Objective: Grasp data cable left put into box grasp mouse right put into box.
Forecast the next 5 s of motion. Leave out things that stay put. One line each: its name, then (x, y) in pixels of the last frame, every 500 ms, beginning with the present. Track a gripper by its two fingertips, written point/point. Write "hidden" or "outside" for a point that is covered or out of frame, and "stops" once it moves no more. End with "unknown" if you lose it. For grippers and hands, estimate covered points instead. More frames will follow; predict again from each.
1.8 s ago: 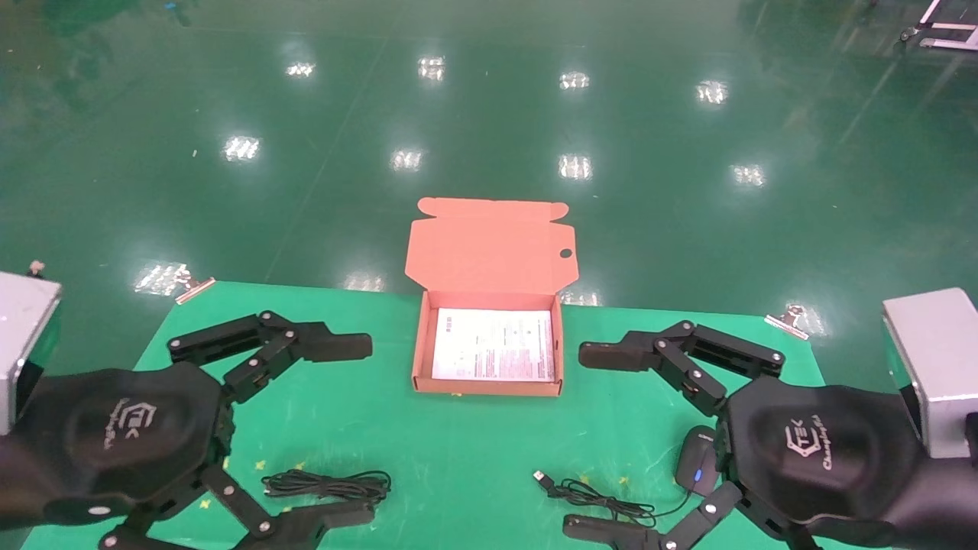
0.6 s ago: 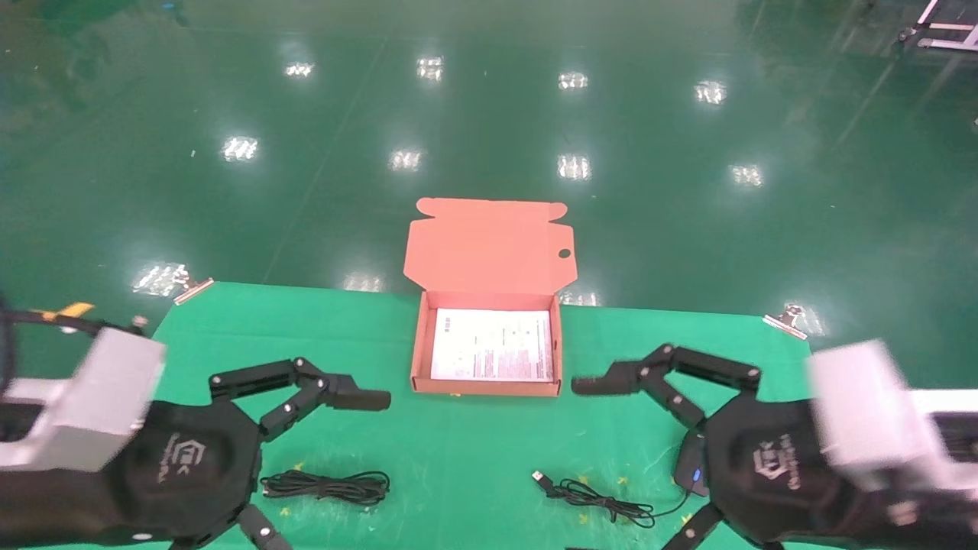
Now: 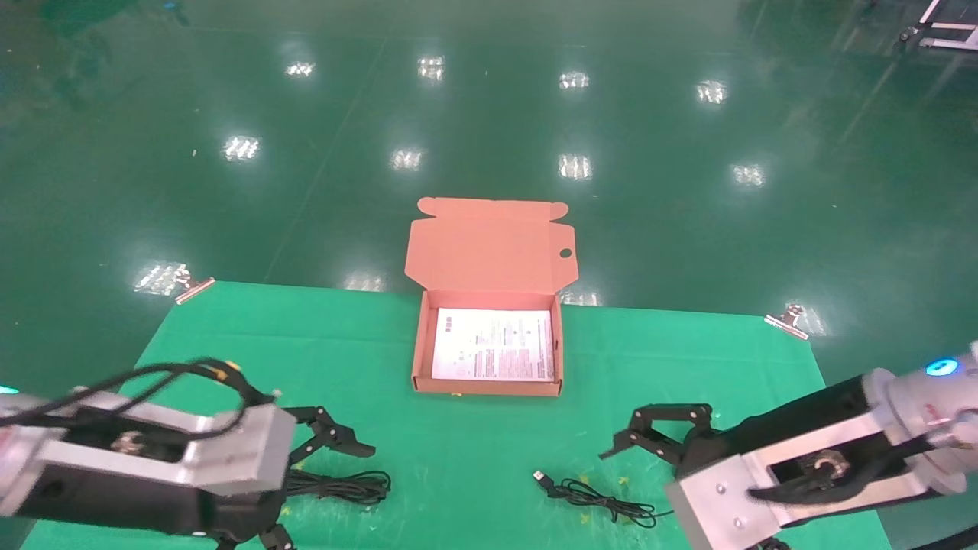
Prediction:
bundled black data cable: (327, 486) (327, 486) (327, 486) (327, 486) (327, 486) (327, 486) (327, 486) (327, 486) (328, 482) (329, 480) (324, 419)
black wired mouse: hidden (698, 461) (698, 461) (698, 461) (698, 461) (698, 461) (698, 461) (698, 461) (698, 461) (698, 461) (697, 438)
robot's left gripper: outside/(359, 478) outside/(328, 488) (305, 548)/(317, 476) (308, 527)/(312, 462) (314, 526)/(315, 465) (310, 524)/(312, 464) (308, 523)/(310, 464) (311, 518)/(312, 470) (313, 507)/(314, 483) (314, 500)/(315, 491) (311, 465)/(311, 457)
robot's right gripper: outside/(618, 478) outside/(654, 478) (697, 537)/(657, 467) (660, 538)/(634, 470) (638, 543)/(617, 477) (641, 547)/(621, 482) (645, 542)/(630, 479) (643, 537)/(629, 486) (637, 526)/(630, 498) (634, 516)/(632, 508) (644, 463)/(643, 460)

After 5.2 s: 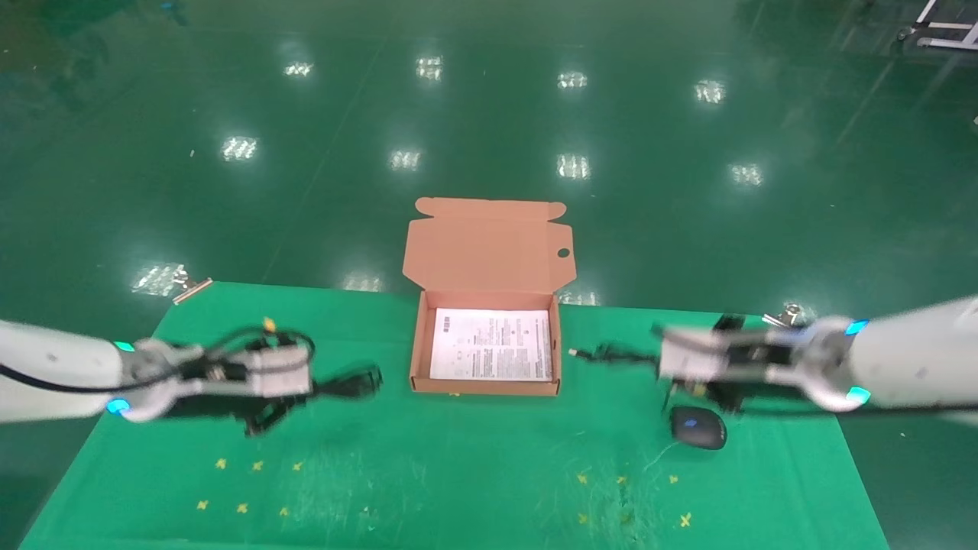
bundled black data cable: (322, 388) (350, 259) (359, 185) (349, 178) (309, 208) (266, 232) (268, 232) (270, 231) (271, 231) (295, 240) (355, 264)
black wired mouse: (697, 426) (592, 248) (520, 205) (505, 215) (495, 251) (472, 291) (468, 316) (465, 342) (465, 359) stops
robot's left gripper: (309, 420)/(309, 413) (326, 282)/(325, 275) (337, 200)/(336, 193) (319, 191)/(318, 183) (276, 227)/(275, 219) (239, 247)/(238, 240) (238, 247)/(237, 240) (238, 247)/(237, 240) (238, 247)/(237, 240) (244, 251)/(243, 244) (324, 279)/(324, 272)
robot's right gripper: (663, 400)/(663, 397) (643, 192)/(643, 189) (549, 83)/(550, 79) (516, 90)/(517, 86) (497, 156)/(498, 152) (475, 211)/(476, 208) (477, 263)/(478, 260) (506, 306)/(507, 304) (498, 325)/(499, 323) (506, 329)/(507, 324) (556, 301)/(564, 281)

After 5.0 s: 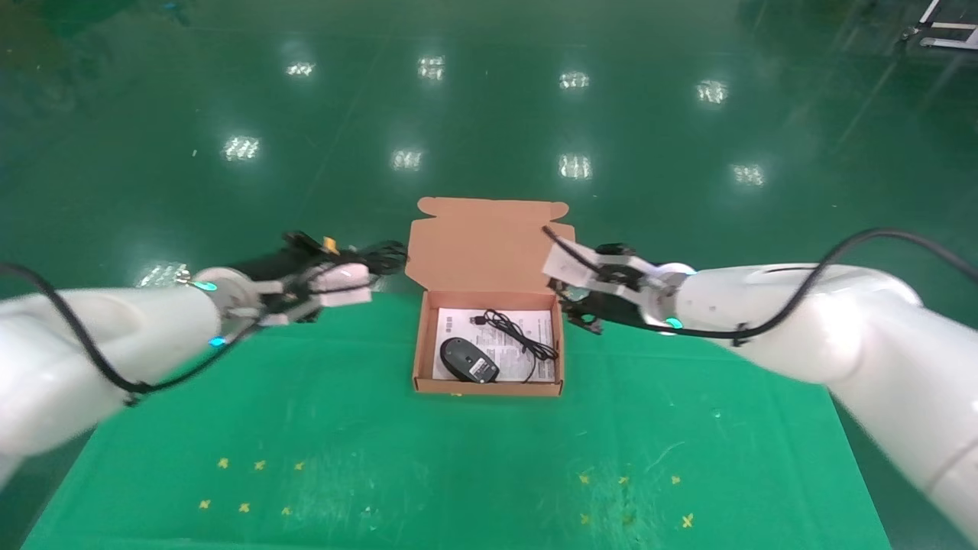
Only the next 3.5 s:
bundled black data cable: (355, 264) (449, 302) (489, 325) (504, 347) (501, 360) (498, 373) stops
robot's left gripper: (324, 279)/(324, 272) (413, 308)/(413, 302) (456, 330)/(456, 324) (481, 350)/(482, 344) (479, 332)/(480, 318) (467, 253)/(461, 219) (448, 308)/(431, 260) (445, 357)/(420, 306)
robot's right gripper: (556, 301)/(564, 281) (611, 294)/(628, 251) (641, 294)/(664, 239) (656, 291)/(681, 234) (661, 276)/(687, 218) (691, 221)/(718, 155) (669, 301)/(695, 241) (626, 385)/(649, 325)

